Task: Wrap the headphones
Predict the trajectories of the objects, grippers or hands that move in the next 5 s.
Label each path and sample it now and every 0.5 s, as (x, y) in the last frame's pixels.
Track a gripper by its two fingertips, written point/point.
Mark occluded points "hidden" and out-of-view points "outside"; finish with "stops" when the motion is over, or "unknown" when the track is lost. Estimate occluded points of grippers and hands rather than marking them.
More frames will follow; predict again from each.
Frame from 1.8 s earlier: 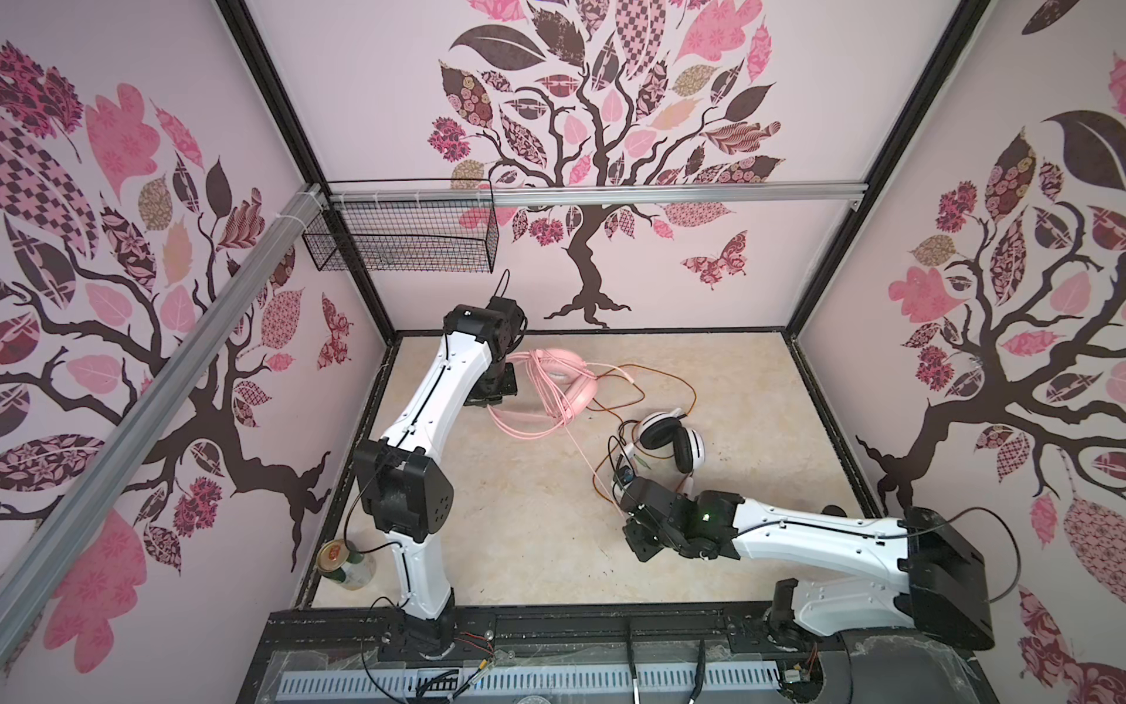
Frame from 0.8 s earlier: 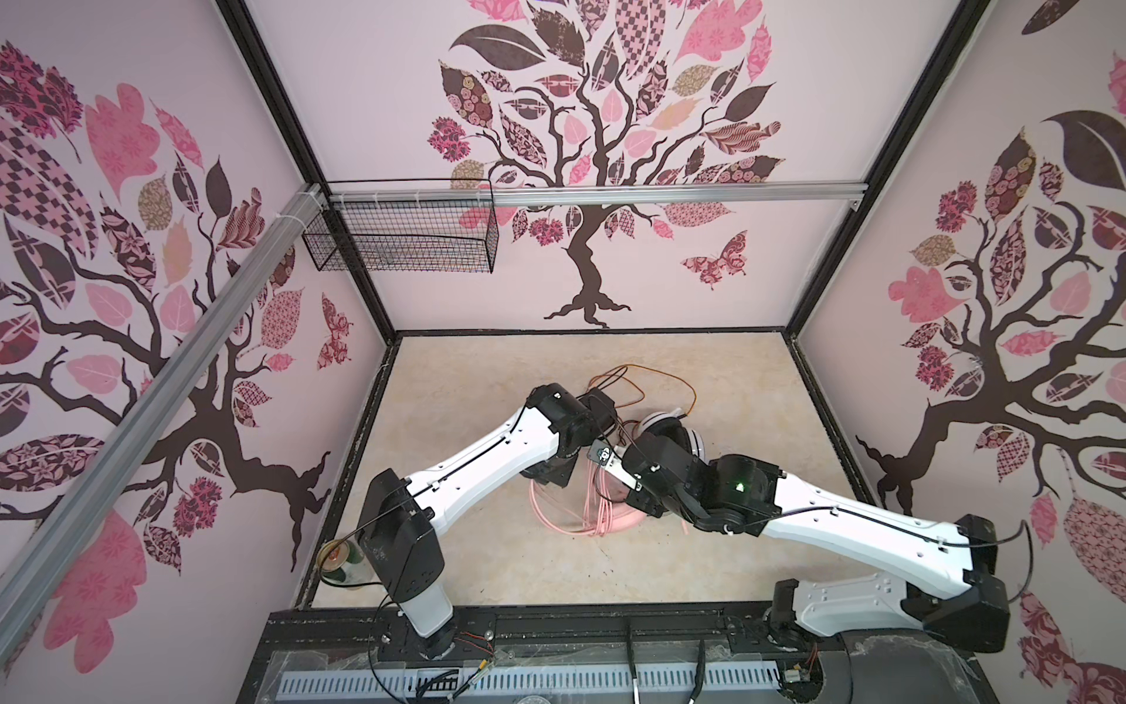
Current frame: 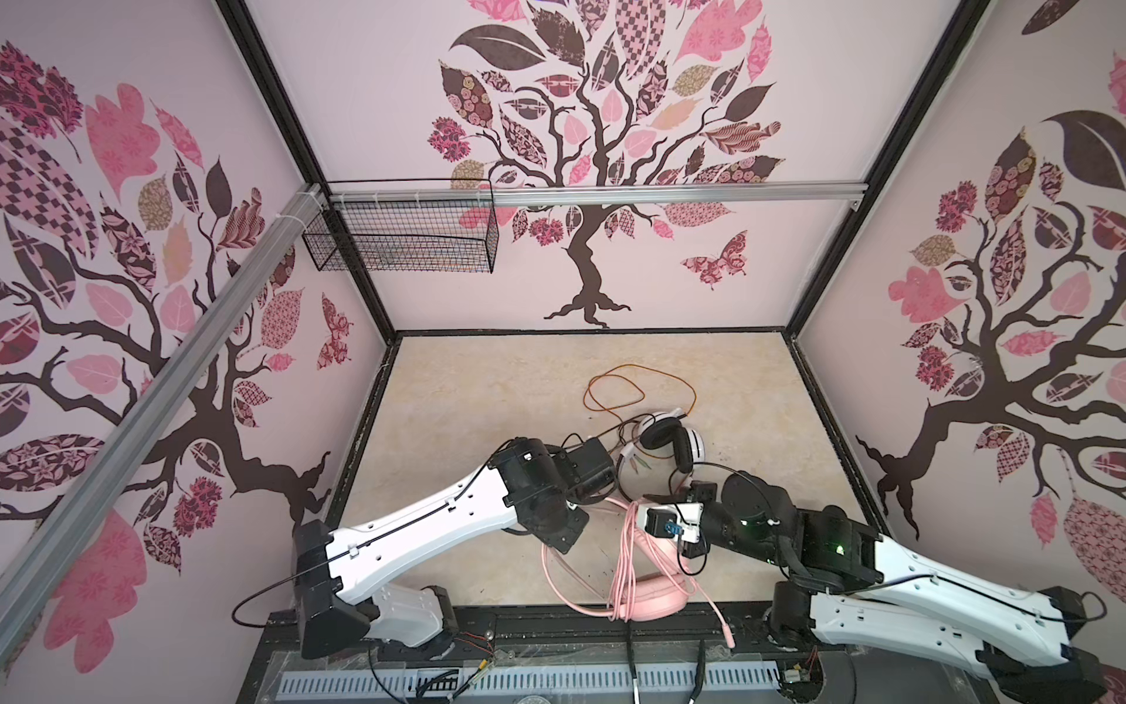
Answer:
pink headphones: (617, 563) (617, 573) (610, 574) (608, 575) (613, 571) (590, 516) (537, 439) (504, 407) (494, 404) stops
robot's left gripper: (557, 531)/(558, 532) (556, 539)/(558, 540) (543, 552)/(544, 552) (544, 554)/(545, 555) (551, 556)/(552, 557) (534, 529)/(536, 529) (493, 462)/(494, 461) (473, 441)/(474, 440) (466, 445)/(467, 444) (455, 449)/(474, 430) (453, 425)/(488, 398)
robot's right gripper: (644, 505)/(645, 496) (639, 515)/(641, 502) (626, 510)/(629, 496) (609, 498)/(612, 484) (620, 472)/(629, 452) (665, 426)/(688, 421) (671, 462)/(698, 458) (665, 467)/(692, 461) (660, 468)/(686, 462) (663, 467)/(691, 461) (670, 466)/(698, 460)

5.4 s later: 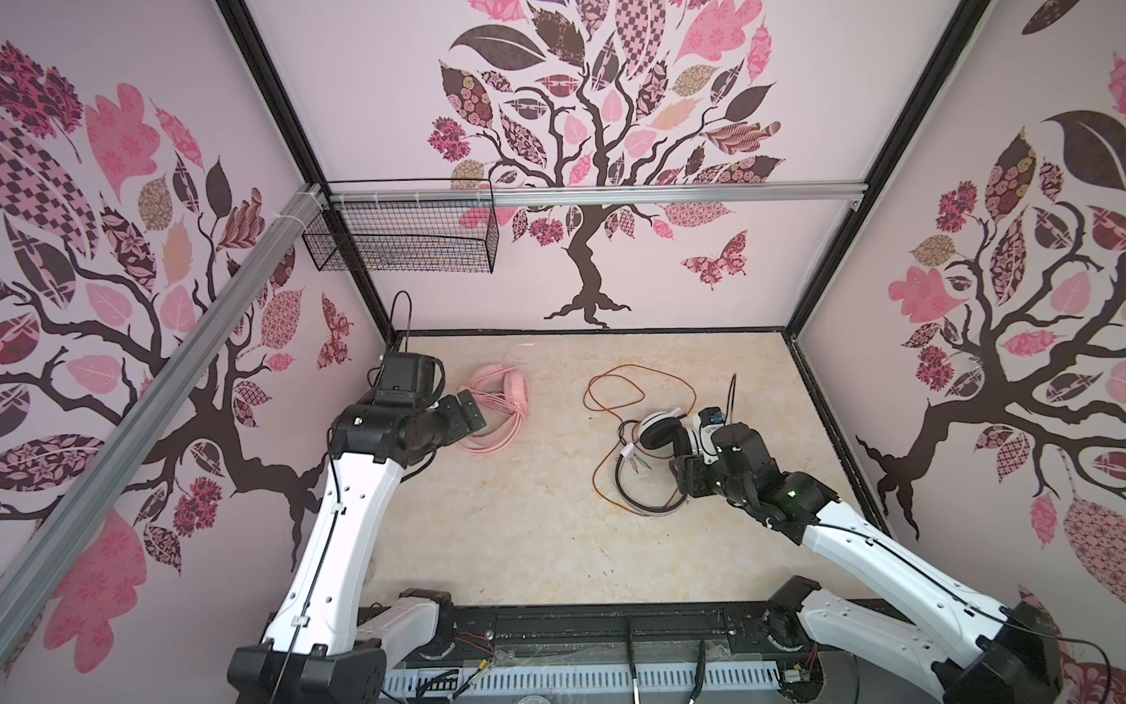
robot's left gripper: (434, 439)/(479, 415) (474, 451)/(519, 440) (486, 423)/(530, 416) (526, 437)/(571, 447) (541, 427)/(578, 433) (549, 405)/(587, 412) (559, 417)/(595, 421) (568, 453)/(604, 453) (569, 457)/(605, 458) (566, 462)/(602, 463) (578, 474)/(613, 470)
robot's right gripper: (671, 464)/(699, 460) (676, 450)/(705, 449) (671, 450)/(704, 448) (671, 452)/(699, 451) (672, 441)/(694, 444) (673, 439)/(692, 442) (673, 429)/(688, 433) (669, 432)/(701, 437) (662, 430)/(693, 431) (666, 435)/(685, 437) (673, 440)/(691, 447)

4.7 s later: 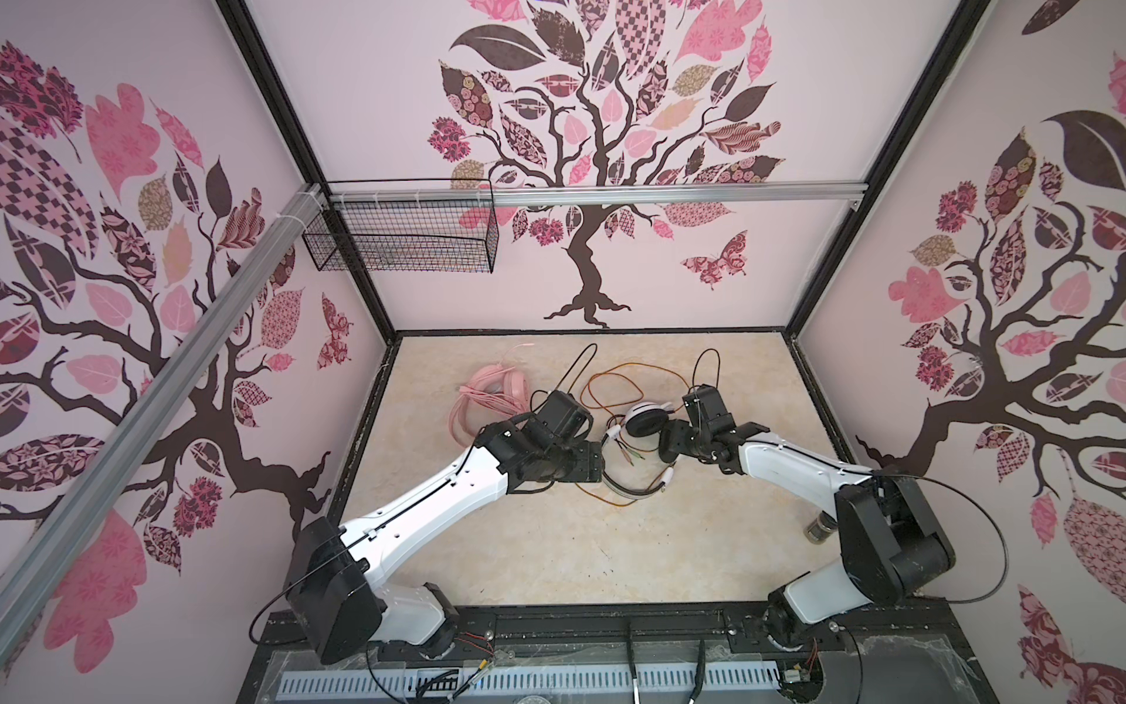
white and black headphones with red cable: (646, 445) (642, 442) (642, 442) (641, 442) (633, 441) (625, 440) (606, 428) (580, 423) (567, 369) (554, 333) (549, 324)
robot's left gripper: (568, 467)/(604, 467) (583, 480)/(617, 476) (591, 483)/(623, 475) (606, 482)/(624, 476) (612, 471)/(613, 471) (582, 471)/(582, 470) (543, 443)/(543, 442) (517, 443)/(518, 443) (513, 389)/(513, 389) (501, 367)/(502, 366) (504, 366)/(504, 365)
robot's right gripper: (671, 436)/(689, 440) (676, 438)/(693, 447) (680, 440)/(694, 450) (682, 438)/(696, 448) (678, 437)/(696, 450) (714, 414)/(744, 432) (712, 435)/(741, 454) (684, 464)/(701, 473) (643, 468)/(660, 467) (620, 462)/(636, 449) (605, 424)/(620, 412)

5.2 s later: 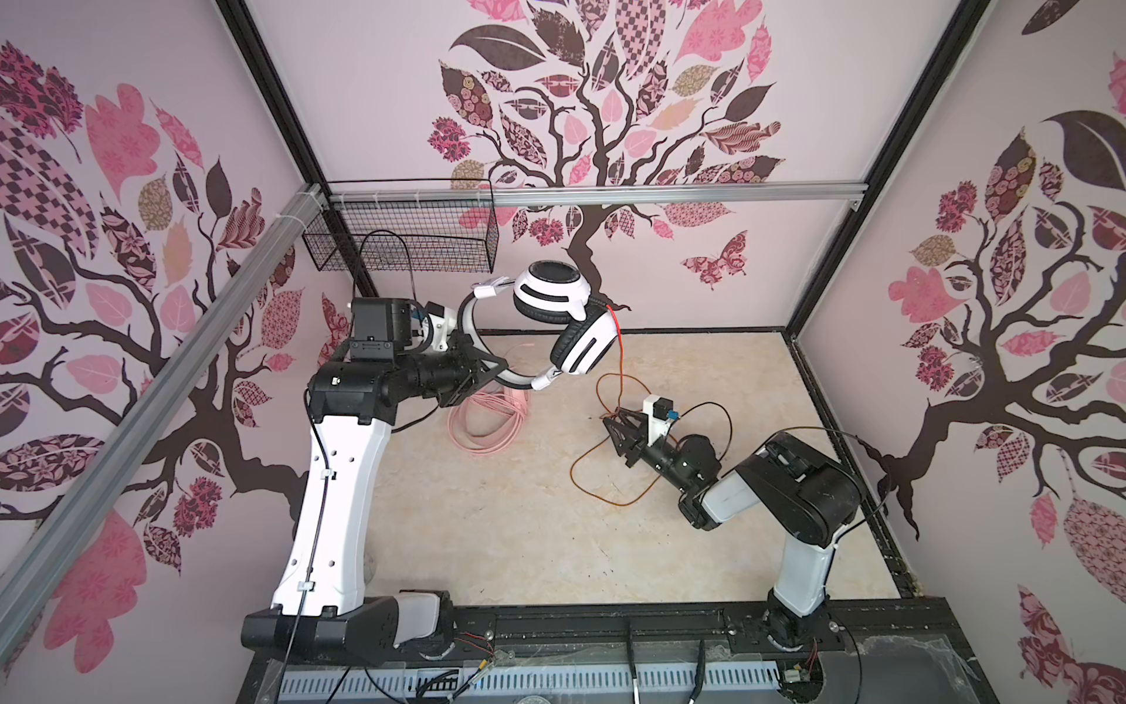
white and black headphones with red cable: (549, 324) (549, 327) (539, 353) (544, 404) (567, 448) (592, 478) (605, 495) (621, 504) (626, 509) stops
robot's left gripper: (504, 366)/(505, 366) (504, 368)/(505, 368) (495, 387)/(496, 386) (482, 420)/(483, 420) (503, 444)/(504, 444) (531, 461)/(532, 461) (541, 479)/(542, 479) (557, 488)/(558, 488) stops
robot's right gripper: (605, 419)/(616, 409) (609, 412)/(611, 410) (621, 430)/(622, 430) (666, 443)/(667, 442) (654, 433)/(655, 431) (647, 411)/(648, 410) (648, 369)/(649, 368) (641, 344)/(642, 343) (633, 372)/(634, 372) (642, 378)/(643, 377) (647, 422)/(647, 421)

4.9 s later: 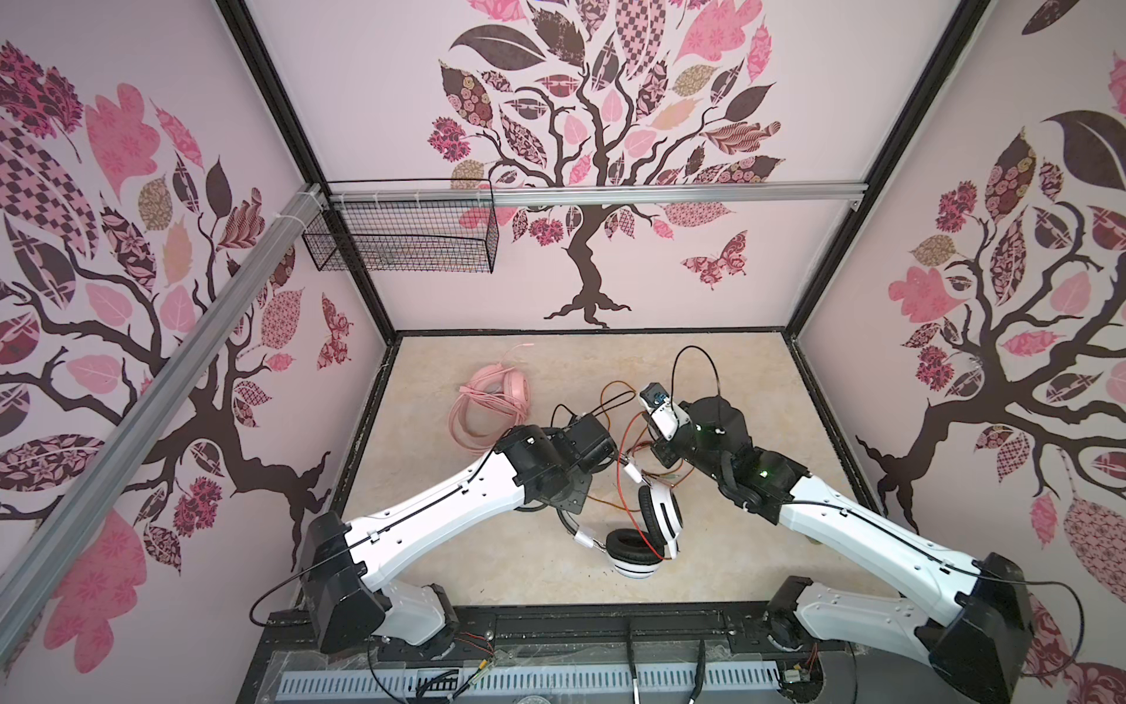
white and black headphones with red cable: (626, 517) (626, 514) (628, 495) (620, 483) (596, 440) (586, 403) (581, 373) (582, 368) (580, 357) (567, 373) (559, 396)
robot's left gripper: (563, 490)/(564, 491) (561, 488)/(562, 488) (559, 478)/(560, 478) (559, 477)/(560, 477) (531, 450)/(532, 450) (517, 422)/(518, 421) (512, 397)/(513, 396) (514, 388)/(515, 388) (516, 378)/(517, 377) (505, 408)/(506, 407) (498, 419)/(499, 419)
robot's right gripper: (644, 416)/(645, 415) (670, 423)/(671, 423) (673, 434)/(674, 433) (652, 450)/(667, 440) (647, 466)/(668, 449) (637, 458)/(656, 444) (617, 426)/(632, 413) (609, 415)/(616, 409) (607, 441)/(607, 441) (600, 496)/(600, 494) (603, 521)/(603, 520)

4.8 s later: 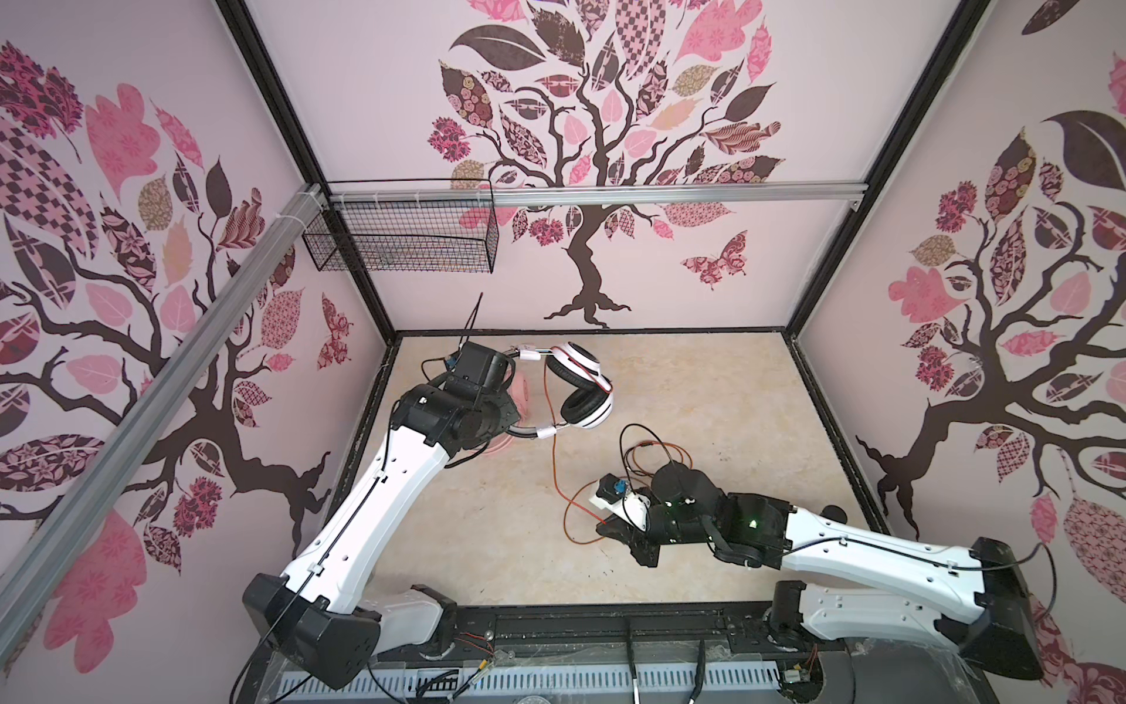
white and black headphones with red cable: (560, 389) (558, 411) (560, 431) (575, 452) (591, 473) (599, 459) (606, 421) (605, 411) (604, 410) (590, 399) (567, 383)
robot's left gripper: (499, 417)/(500, 416) (490, 429)/(491, 429) (494, 440)/(496, 440) (529, 464)/(530, 465) (526, 470)/(527, 470) (525, 451)/(526, 451) (532, 412)/(533, 412) (530, 407)/(531, 407) (530, 407)/(531, 407) (522, 405)/(523, 405) (493, 397)/(494, 397)
robot's right gripper: (598, 529)/(599, 528) (609, 488)/(610, 487) (609, 451)/(610, 449) (626, 412)/(627, 410) (627, 421)/(628, 419) (627, 458)/(639, 444) (620, 473)/(632, 463) (591, 446)/(600, 444) (583, 435)/(587, 435) (585, 473)/(586, 472) (589, 518)/(589, 517)

